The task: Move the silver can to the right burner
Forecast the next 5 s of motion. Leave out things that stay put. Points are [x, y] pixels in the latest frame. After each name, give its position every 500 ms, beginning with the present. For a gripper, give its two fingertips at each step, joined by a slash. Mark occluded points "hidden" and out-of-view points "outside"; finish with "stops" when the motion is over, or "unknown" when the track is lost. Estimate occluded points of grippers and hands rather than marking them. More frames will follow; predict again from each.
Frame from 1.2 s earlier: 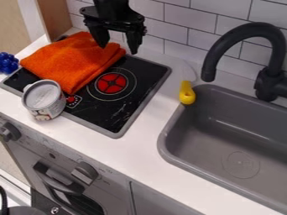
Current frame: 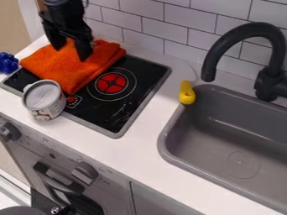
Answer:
silver can with mushroom label: [44, 100] [44, 100] [44, 100] [44, 100] [45, 99] [45, 99] [47, 101] [51, 107] [63, 110] [83, 104] [100, 93]
black robot gripper: [57, 49]/[83, 61] [33, 46]/[48, 61] [15, 57]/[23, 72] [2, 68]/[5, 83] [10, 78]/[14, 95] [18, 88]/[22, 106] [24, 97]/[29, 117] [27, 105]/[34, 125] [37, 111]/[47, 130] [57, 107]/[72, 126] [75, 100]/[95, 117]

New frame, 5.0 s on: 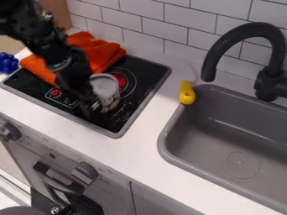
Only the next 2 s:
silver can with mushroom label: [100, 93] [112, 86] [123, 80] [128, 77] [128, 77]
black robot gripper: [75, 100]/[95, 117] [83, 93]/[103, 109] [91, 87]/[110, 101] [65, 72]/[87, 85] [36, 60]/[61, 71]

